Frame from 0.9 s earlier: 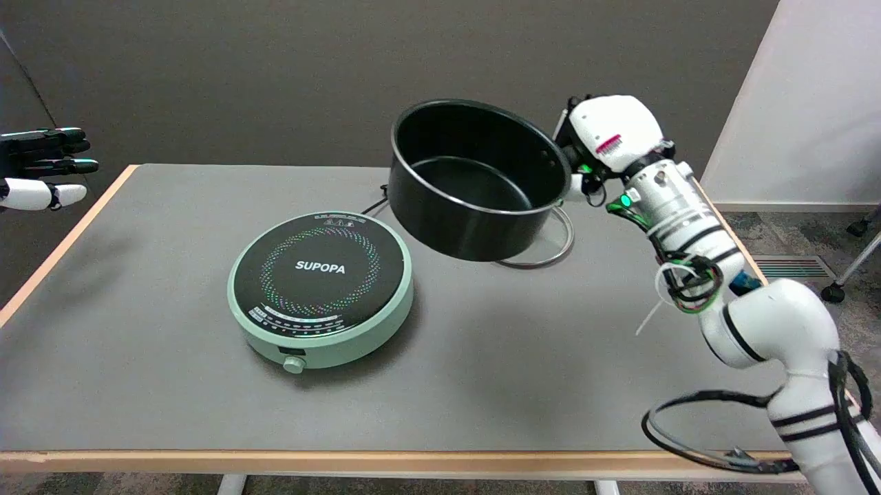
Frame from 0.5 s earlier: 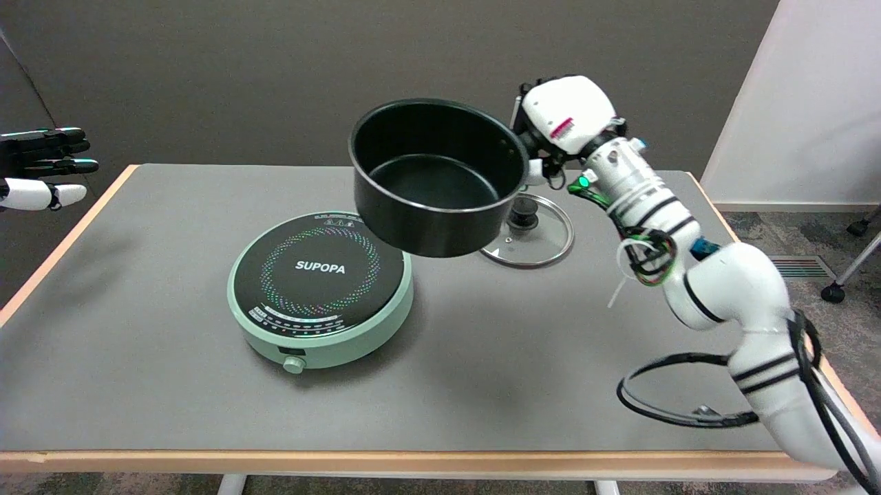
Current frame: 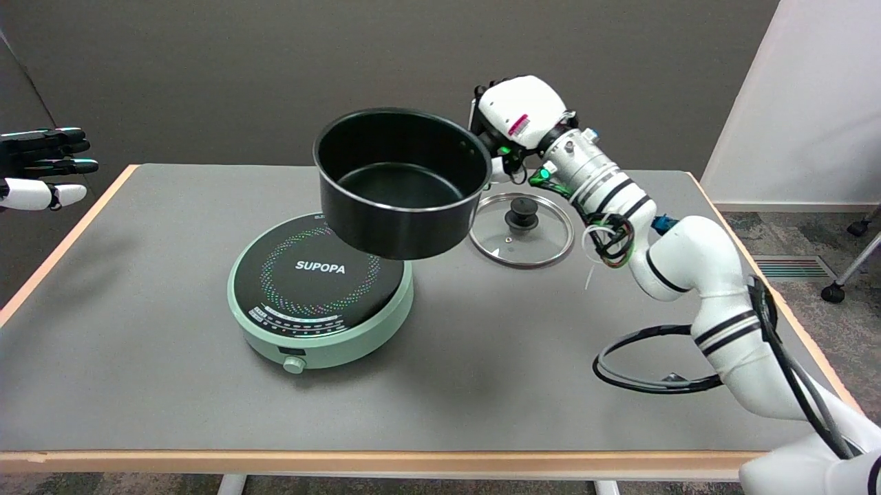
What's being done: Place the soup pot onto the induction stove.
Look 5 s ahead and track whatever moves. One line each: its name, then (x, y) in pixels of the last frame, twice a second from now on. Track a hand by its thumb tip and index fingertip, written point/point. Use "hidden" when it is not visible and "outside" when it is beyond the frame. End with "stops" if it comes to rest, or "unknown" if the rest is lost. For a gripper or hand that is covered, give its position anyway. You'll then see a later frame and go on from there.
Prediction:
black soup pot: (406, 182) (384, 197) (342, 203) (300, 209) (287, 219) (293, 227) (298, 232) (303, 237) stops
right robot hand: (485, 166)/(483, 139) (458, 180)/(461, 151) (422, 190)/(427, 165) (386, 201)/(393, 179) (374, 213)/(381, 193) (379, 225)/(384, 204) (384, 233)/(388, 212) (388, 241)/(392, 220) (390, 245)/(394, 224) stops

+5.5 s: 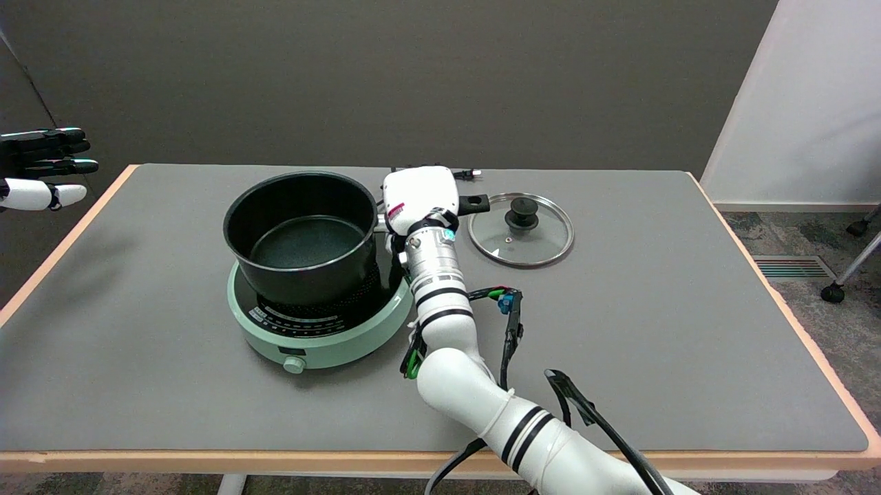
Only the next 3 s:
right robot hand: (392, 246)/(396, 226) (392, 254)/(396, 232) (392, 260)/(396, 238) (392, 264)/(393, 233) (391, 276)/(387, 200) (398, 287)/(380, 162) (406, 290)/(377, 146)

